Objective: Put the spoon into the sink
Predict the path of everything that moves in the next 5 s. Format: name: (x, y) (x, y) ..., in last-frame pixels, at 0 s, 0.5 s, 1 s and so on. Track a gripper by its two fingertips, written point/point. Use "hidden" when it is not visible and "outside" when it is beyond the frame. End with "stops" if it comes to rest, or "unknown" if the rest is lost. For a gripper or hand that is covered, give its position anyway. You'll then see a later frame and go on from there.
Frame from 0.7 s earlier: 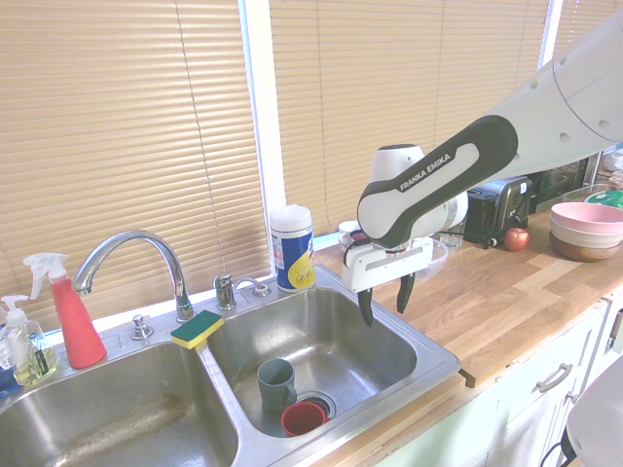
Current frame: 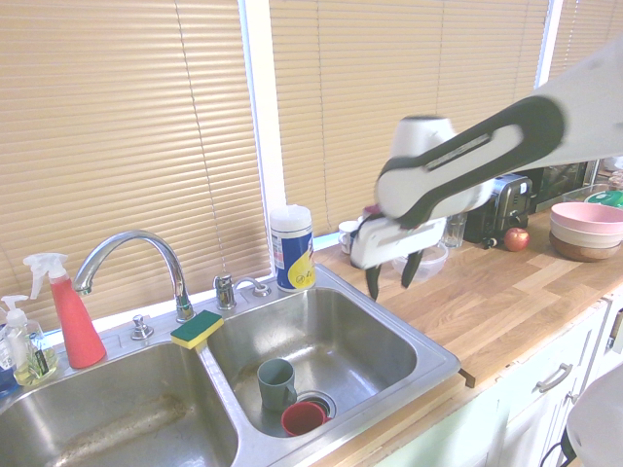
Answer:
metal spoon: (407, 259) (407, 259) (407, 259) (407, 259) (407, 259) (407, 259) (407, 259) (408, 259) (411, 253) (415, 243) (420, 232)
white gripper with black fingers: (375, 300)/(405, 288) (402, 262)/(428, 255) (415, 247)/(435, 242) (416, 254)/(428, 247) (417, 260)/(421, 251) (413, 261)/(413, 253) (408, 260)/(406, 253) (407, 259)/(406, 255) (411, 254)/(410, 251) (416, 245)/(415, 242) (421, 235)/(420, 232)

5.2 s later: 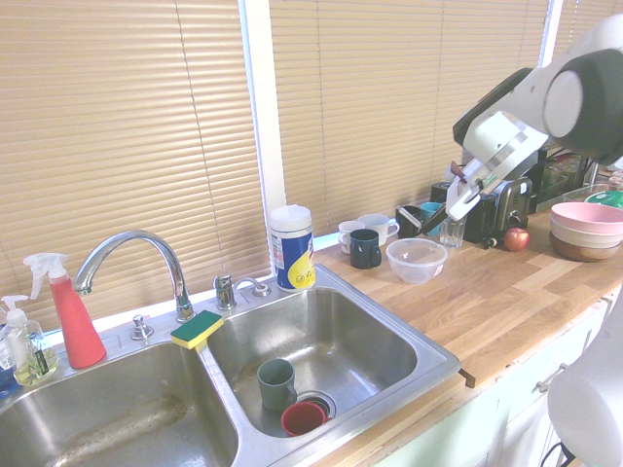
metal spoon: (422, 228) (432, 246) (422, 262) (378, 292) (353, 326) (341, 355) (340, 366) (332, 372) (329, 379) (327, 380) (324, 382)
white gripper with black fingers: (423, 232)/(422, 229) (435, 252)/(433, 249) (424, 266)/(422, 262) (382, 297)/(379, 293) (358, 331)/(356, 327) (346, 360)/(346, 355) (344, 371)/(345, 366) (337, 377)/(338, 372) (333, 383)/(334, 379) (329, 383)/(332, 381) (326, 385)/(329, 382)

